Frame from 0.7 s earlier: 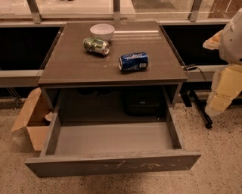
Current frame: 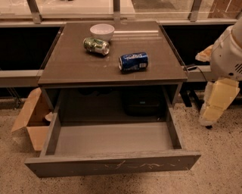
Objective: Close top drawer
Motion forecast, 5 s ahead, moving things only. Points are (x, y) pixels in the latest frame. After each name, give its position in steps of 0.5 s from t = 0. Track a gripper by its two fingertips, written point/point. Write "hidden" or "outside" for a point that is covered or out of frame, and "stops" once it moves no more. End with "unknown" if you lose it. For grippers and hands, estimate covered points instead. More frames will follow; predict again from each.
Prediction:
gray drawer with scratched front: (113, 132) (113, 132) (113, 132) (113, 132) (113, 132) (113, 132) (113, 132) (113, 131) (113, 129) (113, 124) (112, 115)
robot gripper with yellow fingers: (196, 58)/(203, 124) (175, 94)/(183, 144) (166, 121)/(171, 148) (163, 136)/(166, 144) (161, 141)/(163, 147) (156, 149)/(158, 156) (149, 163)/(151, 170) (144, 170)/(147, 181) (144, 163)/(150, 189) (145, 153)/(154, 192) (150, 140)/(159, 181)

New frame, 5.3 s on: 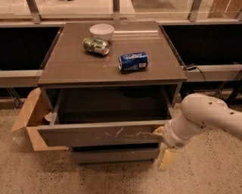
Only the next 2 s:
gray drawer with scratched front: (112, 109) (112, 104) (112, 102) (112, 100) (112, 95)
robot gripper with yellow fingers: (153, 132)/(161, 169) (156, 132)/(158, 144) (156, 130)/(158, 134) (156, 122)/(160, 139) (157, 113)/(167, 155)

